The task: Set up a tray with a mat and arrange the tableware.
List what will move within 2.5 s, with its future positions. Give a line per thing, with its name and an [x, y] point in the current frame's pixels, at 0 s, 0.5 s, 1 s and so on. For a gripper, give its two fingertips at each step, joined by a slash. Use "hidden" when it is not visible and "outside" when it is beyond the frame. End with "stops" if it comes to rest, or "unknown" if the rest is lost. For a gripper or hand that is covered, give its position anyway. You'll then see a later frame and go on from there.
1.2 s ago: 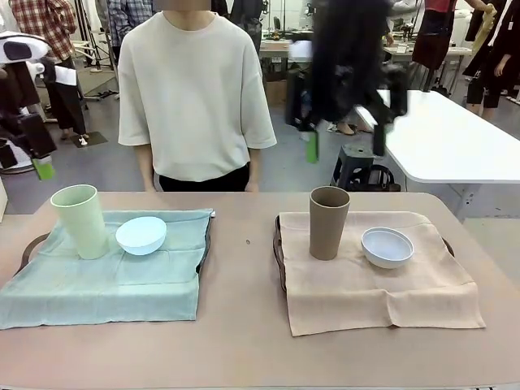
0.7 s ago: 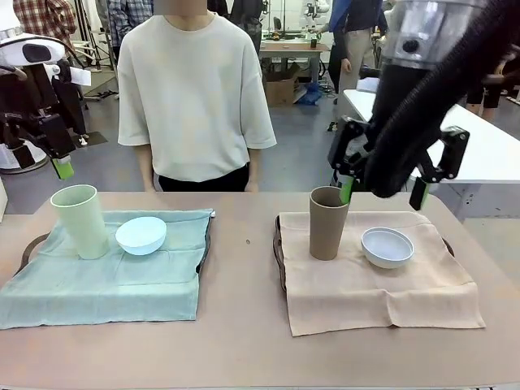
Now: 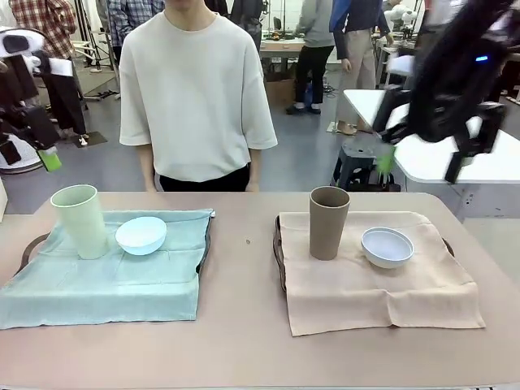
robot's left gripper: [53, 168]/[18, 163] [29, 125]/[7, 143] [6, 109]/outside [9, 107]/outside outside outside
robot's right gripper: [452, 182]/[390, 171] outside outside outside outside outside

